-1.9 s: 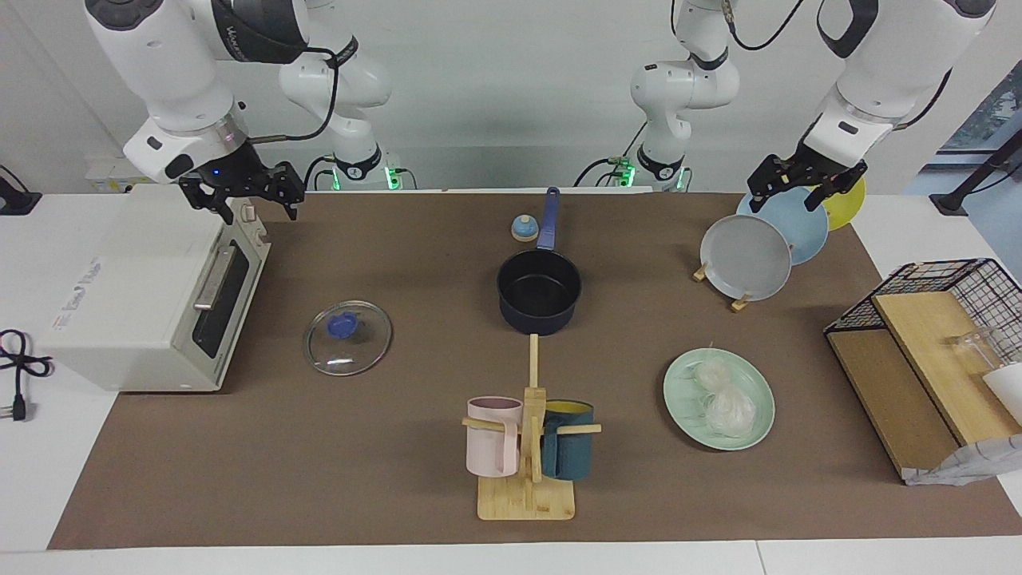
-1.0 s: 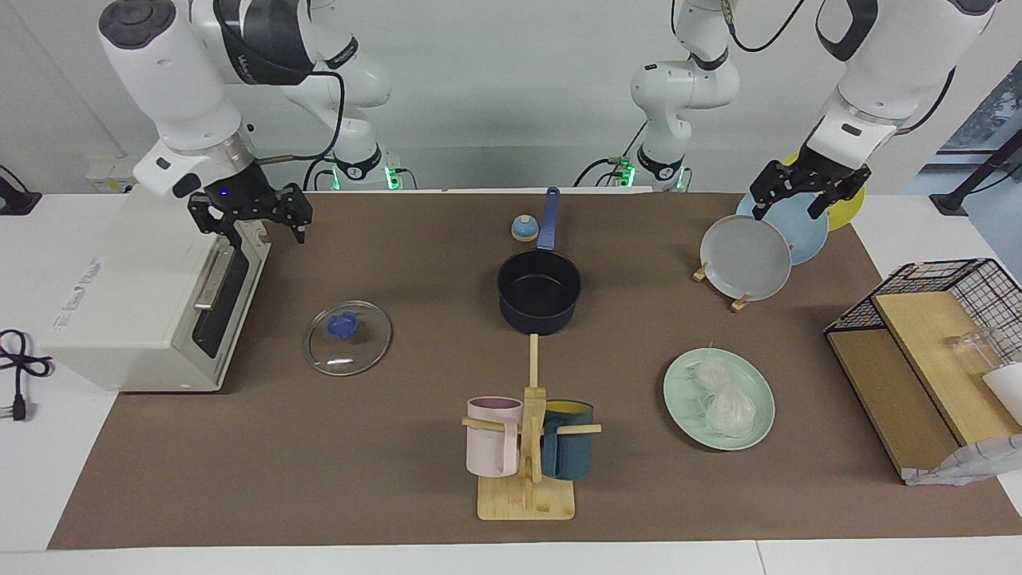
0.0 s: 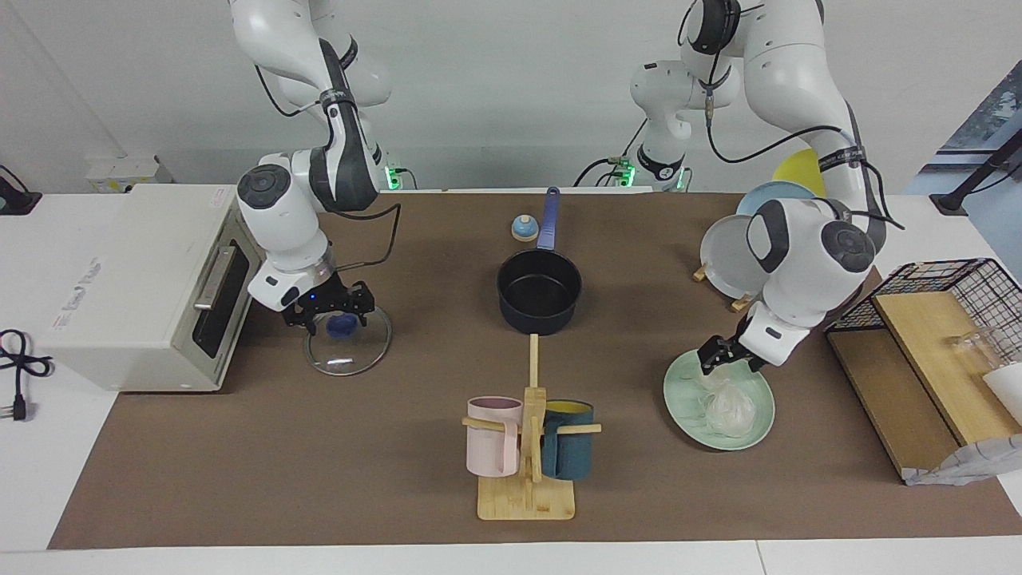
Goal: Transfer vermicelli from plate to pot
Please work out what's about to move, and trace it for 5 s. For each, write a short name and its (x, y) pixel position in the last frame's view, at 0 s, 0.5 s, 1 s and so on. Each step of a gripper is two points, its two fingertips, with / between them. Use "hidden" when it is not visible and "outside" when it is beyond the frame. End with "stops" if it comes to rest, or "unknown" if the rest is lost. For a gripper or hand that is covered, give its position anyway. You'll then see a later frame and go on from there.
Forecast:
white vermicelli bundle: (722, 398) (722, 396) (724, 363) (726, 330) (686, 275) (592, 255) (544, 267) (542, 289) stops
glass lid with blue knob: (348, 337) (348, 337) (348, 337) (348, 337) (349, 336) (355, 331) (355, 318) (371, 306) (381, 305) (439, 294) (517, 285)
robot's left gripper: (709, 373)/(753, 369) (704, 393)/(748, 390) (714, 396)/(733, 395) (724, 363)/(737, 362) (675, 243)/(689, 241) (563, 219)/(576, 218) (529, 261)/(541, 259) (531, 285)/(542, 282) (540, 281)/(576, 277) (671, 227)/(718, 226) (726, 218)/(775, 218)
robot's right gripper: (316, 332)/(363, 324) (325, 331)/(370, 323) (319, 337)/(363, 327) (322, 338)/(365, 327) (330, 338)/(360, 330) (336, 333)/(367, 324) (334, 318)/(368, 307) (358, 301)/(392, 292) (359, 301)/(394, 293) (415, 289)/(449, 286) (517, 270)/(549, 271)

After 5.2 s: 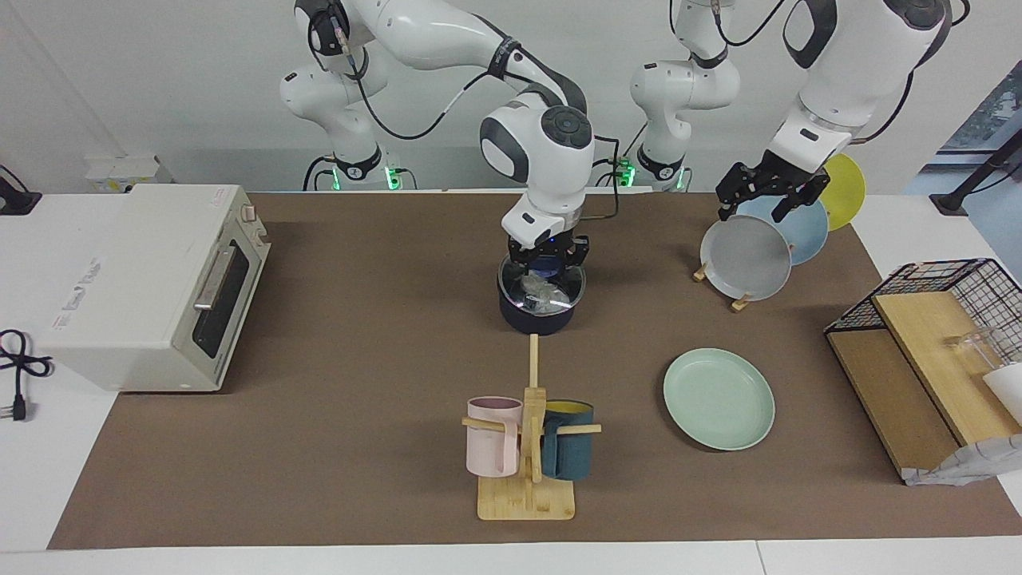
robot's left gripper: (726, 217)/(776, 218) (741, 209)/(794, 207) (751, 217)/(805, 214) (746, 221)/(800, 218) (744, 222)/(797, 218) (745, 222)/(798, 218) (747, 221)/(799, 217) (751, 221)/(803, 217) (758, 220)/(811, 217) stops

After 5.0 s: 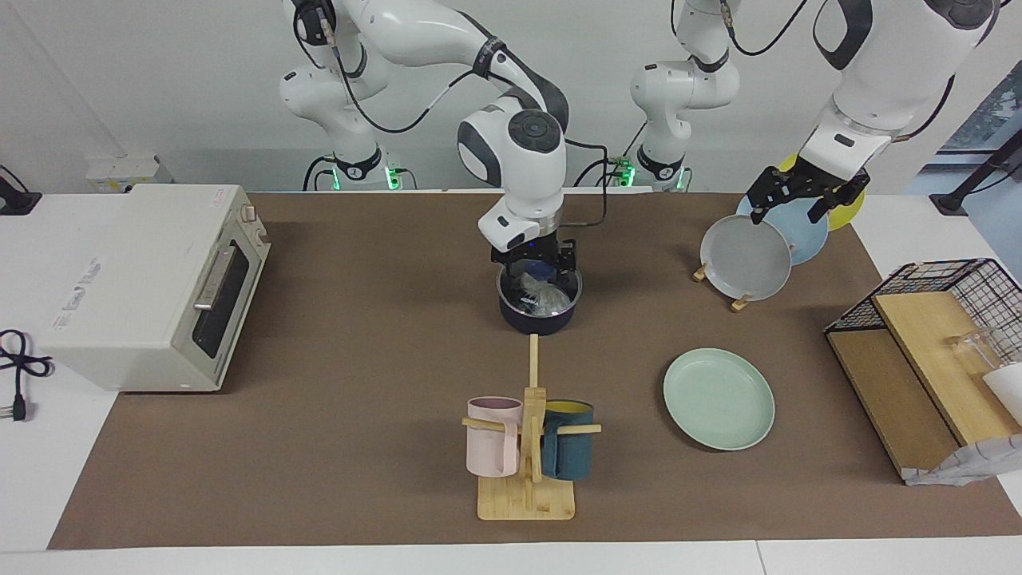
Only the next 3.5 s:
robot's right gripper: (513, 274)/(558, 279) (406, 261)/(459, 263) (274, 237)/(332, 238) (251, 227)/(309, 226) (253, 219)/(309, 218) (252, 221)/(308, 220) (244, 220)/(300, 220) (240, 221)/(297, 222)

